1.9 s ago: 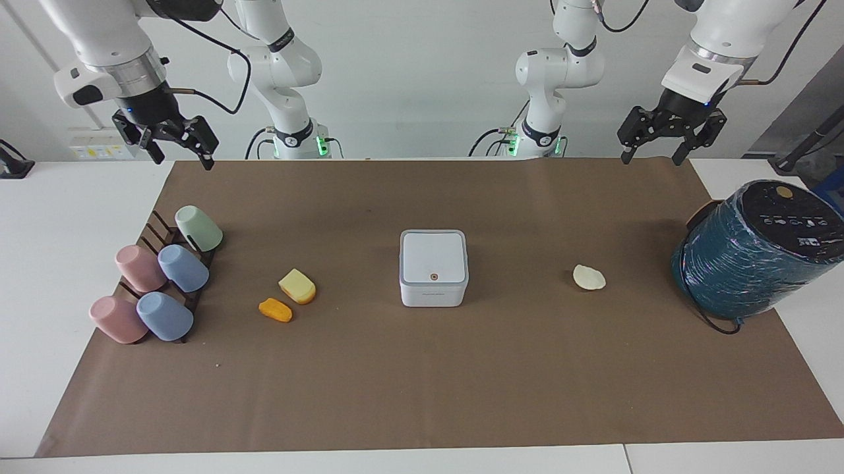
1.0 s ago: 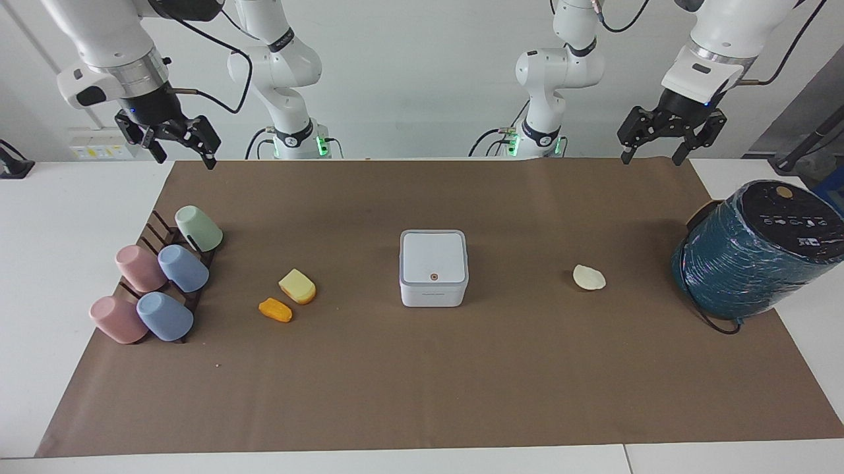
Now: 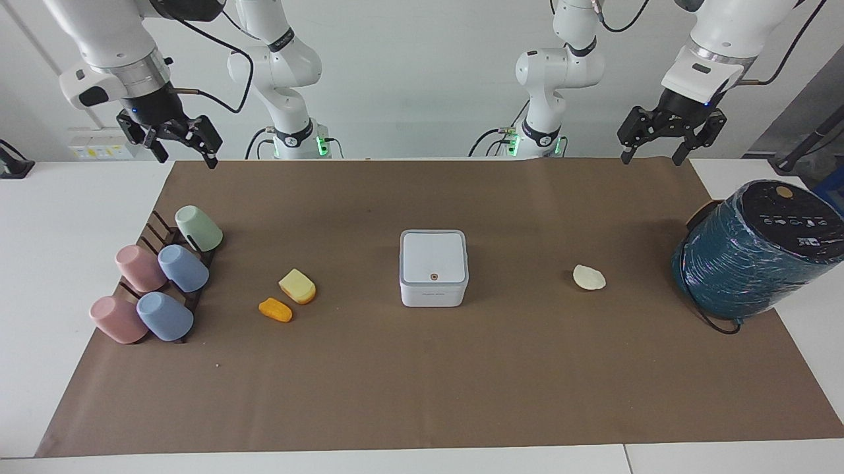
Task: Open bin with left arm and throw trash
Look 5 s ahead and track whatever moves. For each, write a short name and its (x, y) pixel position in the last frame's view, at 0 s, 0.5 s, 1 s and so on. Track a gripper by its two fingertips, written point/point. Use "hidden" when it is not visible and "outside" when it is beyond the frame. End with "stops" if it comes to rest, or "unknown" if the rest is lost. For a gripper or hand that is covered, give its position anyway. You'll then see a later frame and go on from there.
orange food piece: (276, 309) (276, 309) (276, 309) (276, 309) (276, 309) (276, 309) (276, 309) (276, 309) (276, 309) (274, 313) (293, 300)
robot's left gripper: (628, 161)/(676, 161) (628, 161)/(676, 161) (628, 161)/(676, 161) (628, 161)/(676, 161) (590, 164)/(637, 166) (515, 210)/(530, 211) (450, 258)/(451, 258) (438, 274)/(438, 274) (441, 262)/(441, 262) (475, 217)/(475, 217) (509, 242)/(528, 241)
robot's right gripper: (166, 160)/(212, 165) (167, 161)/(213, 166) (172, 174)/(216, 179) (194, 236)/(238, 237) (213, 275)/(255, 270) (225, 302)/(266, 288) (244, 317)/(279, 298) (248, 319)/(283, 299) (259, 321)/(289, 303) (268, 321)/(281, 313) (290, 302)/(305, 298)

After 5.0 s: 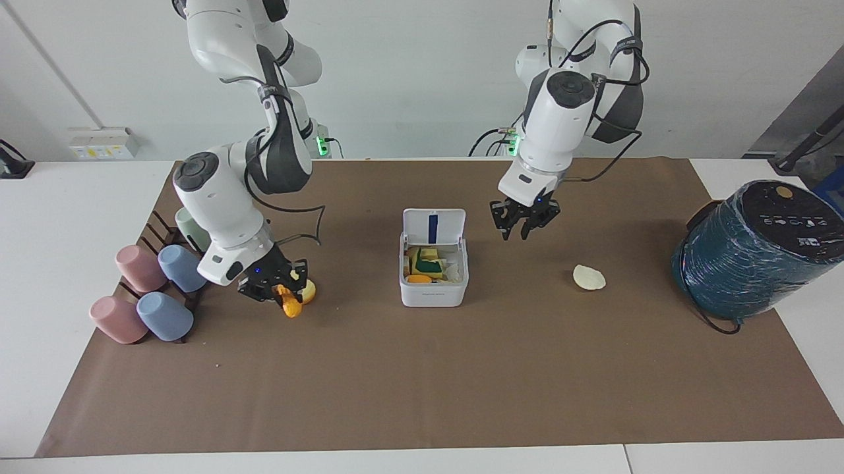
orange food piece: (289, 302) (366, 277) (425, 257) (433, 256) (448, 263) stops
cream-white food slice: (588, 276) (588, 276) (588, 276) (588, 276) (589, 280) (581, 285) (548, 278) (480, 253) (445, 247) (444, 254) (448, 257)
robot's left gripper: (507, 240)/(524, 239) (563, 261)/(601, 260) (579, 270)/(616, 270) (571, 280)/(606, 280) (577, 285)/(597, 285) (586, 290)/(594, 290) (548, 281)/(552, 281) (475, 253)/(479, 254) (437, 238)/(448, 241) (438, 229)/(476, 237) (526, 210)/(569, 214)
robot's right gripper: (287, 304)/(302, 299) (361, 278)/(375, 276) (427, 256)/(441, 255) (428, 255)/(443, 255) (415, 254)/(451, 254) (336, 281)/(375, 280) (284, 291)/(322, 286) (274, 288)/(310, 289) (273, 286)/(305, 290) (286, 292)/(296, 294) (286, 284)/(288, 284)

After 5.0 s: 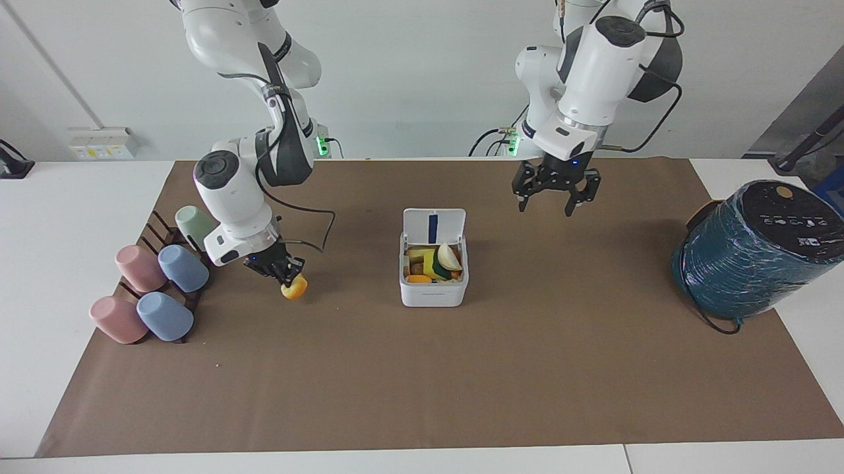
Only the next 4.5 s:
yellow fruit chunk: (294, 284) (357, 265) (422, 254) (428, 263) stops
robot's left gripper: (522, 210)/(565, 215) (585, 205)/(630, 207) (615, 176)/(663, 178) (627, 172)/(672, 173) (630, 171)/(676, 171) stops
robot's right gripper: (286, 285)/(289, 285) (351, 263)/(353, 263) (415, 253)/(417, 253) (420, 257)/(424, 258) (411, 258)/(435, 262) (361, 267)/(401, 271) (240, 251)/(286, 258) (196, 205)/(242, 215) (141, 155)/(188, 162) (152, 162)/(199, 168)

